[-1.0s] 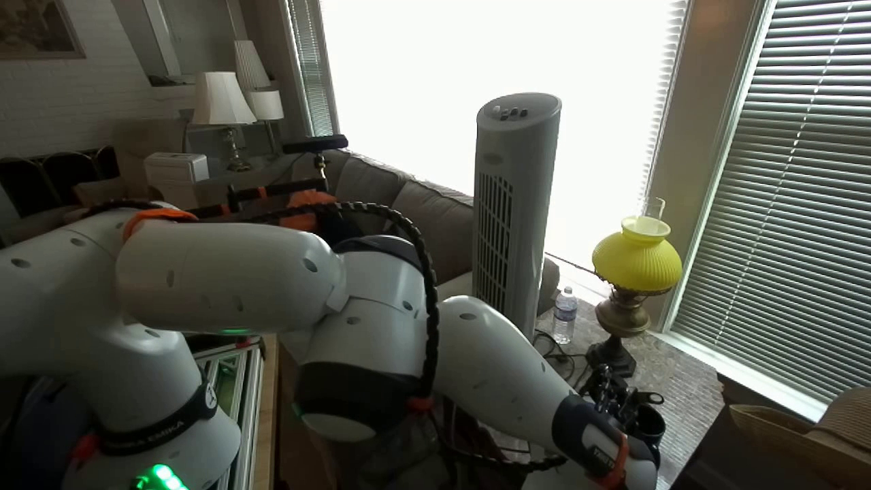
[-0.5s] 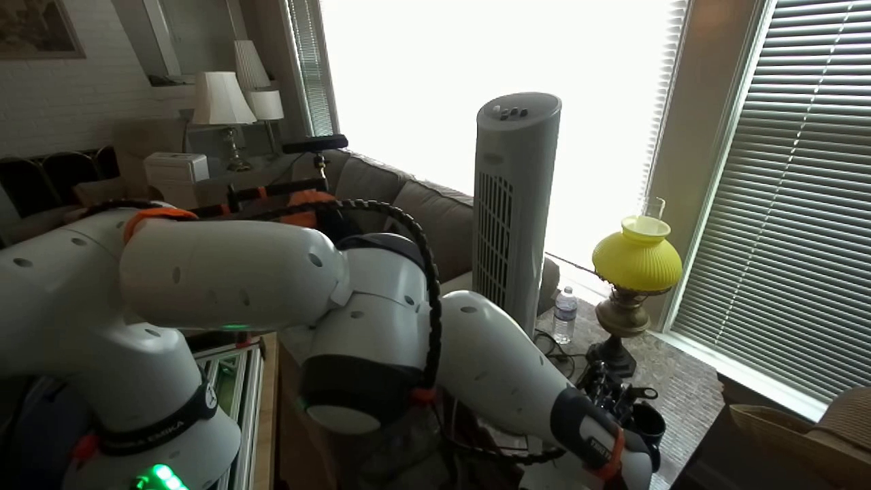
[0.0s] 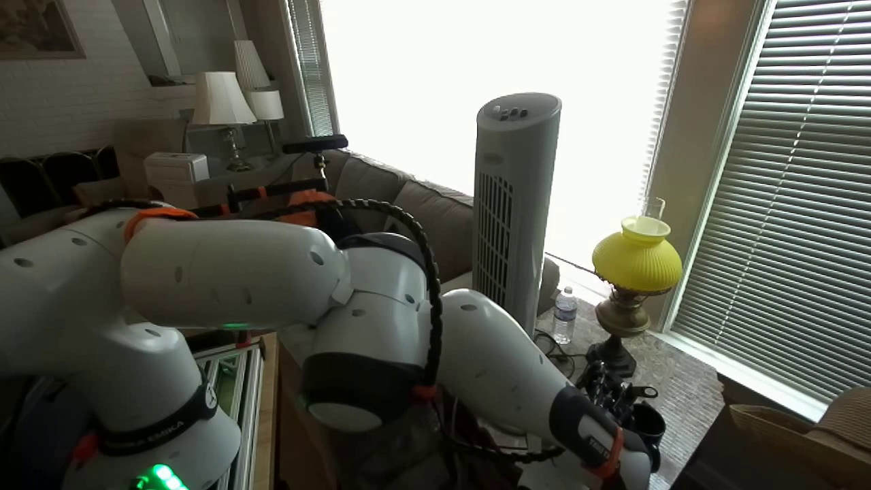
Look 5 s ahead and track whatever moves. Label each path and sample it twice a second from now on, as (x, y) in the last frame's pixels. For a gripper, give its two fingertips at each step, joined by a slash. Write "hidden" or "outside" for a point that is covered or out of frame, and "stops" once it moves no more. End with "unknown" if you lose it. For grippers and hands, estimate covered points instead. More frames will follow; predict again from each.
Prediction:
gripper: (630, 394)/(625, 385) (630, 391)/(625, 382) (631, 389)/(625, 380) (627, 385)/(622, 376) (628, 384)/(622, 375) (628, 382)/(622, 374) (626, 380)/(619, 372) (627, 381)/(620, 373) (629, 383)/(622, 375) (645, 379)/(640, 370) (662, 384)/(660, 373)

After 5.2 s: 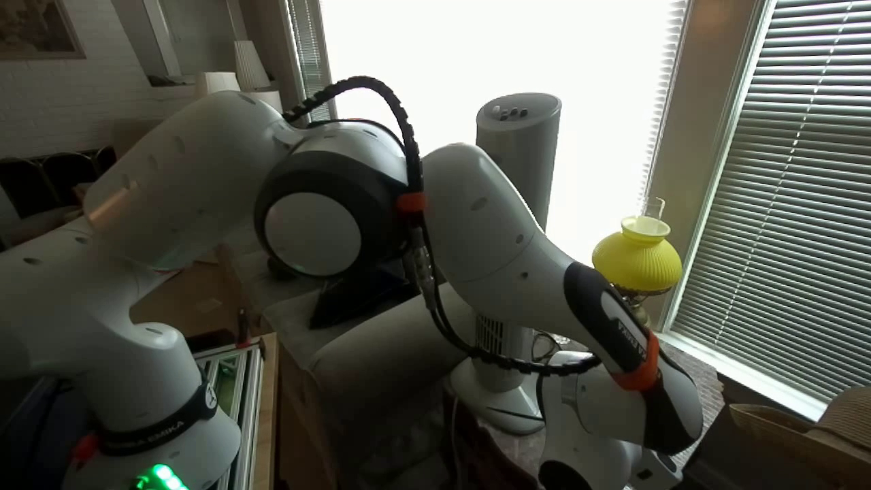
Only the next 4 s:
gripper: (653, 388)/(652, 377) (611, 412)/(614, 402) (587, 452)/(592, 443) (596, 478)/(602, 468) outside/(597, 485) outside/(607, 474) outside/(633, 458) (629, 473)/(622, 419) (592, 462)/(574, 404)

